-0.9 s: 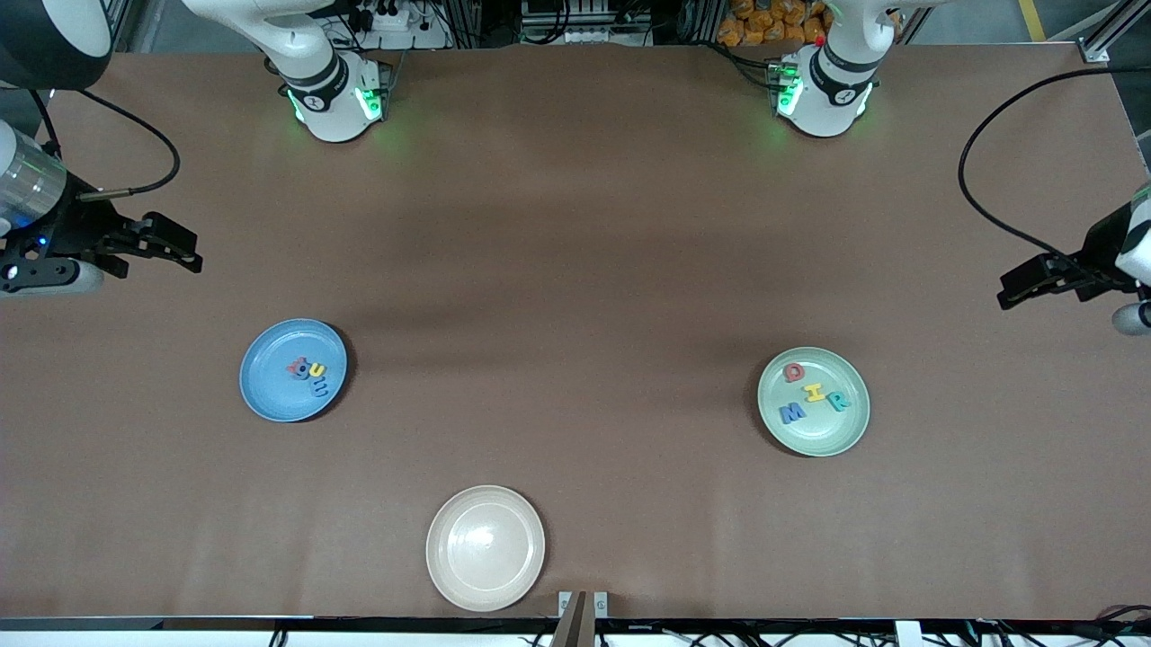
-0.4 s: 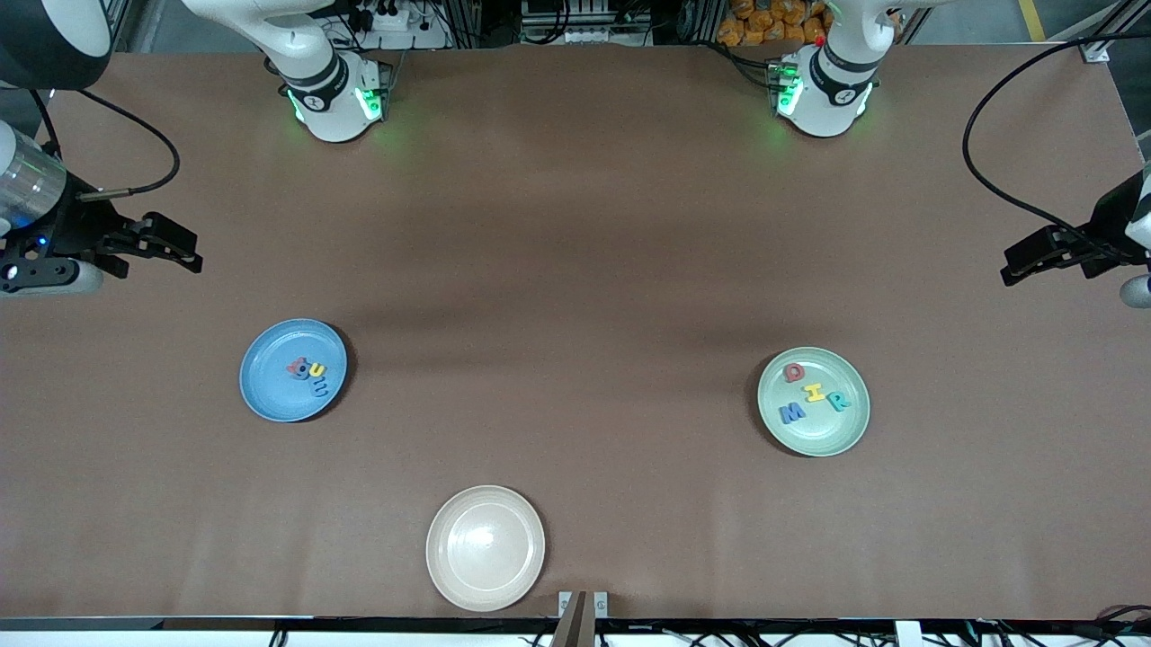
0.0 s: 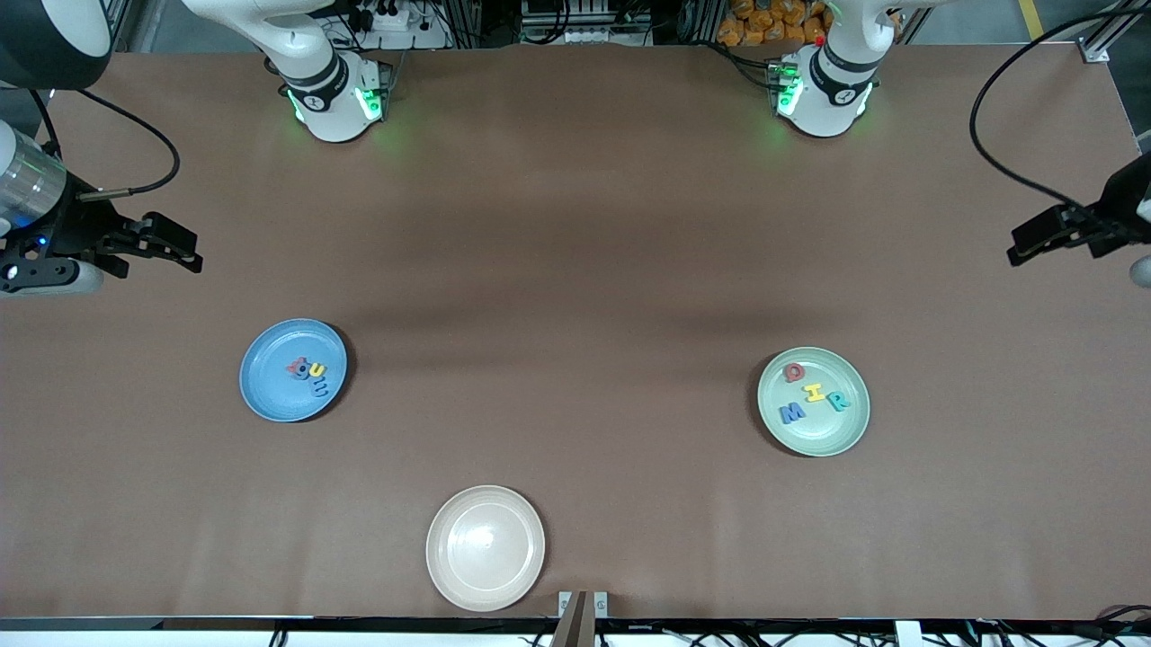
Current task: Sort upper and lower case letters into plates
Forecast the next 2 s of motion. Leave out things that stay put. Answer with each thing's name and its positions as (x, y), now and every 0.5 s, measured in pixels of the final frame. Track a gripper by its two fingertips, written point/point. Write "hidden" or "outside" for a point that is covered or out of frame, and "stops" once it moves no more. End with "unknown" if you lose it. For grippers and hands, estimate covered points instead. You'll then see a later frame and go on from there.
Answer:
robot's left gripper: (1014, 259)/(1089, 250) (1012, 245)/(1086, 238) (1012, 245)/(1087, 238) (1043, 241)/(1121, 236) (1042, 241)/(1120, 236)

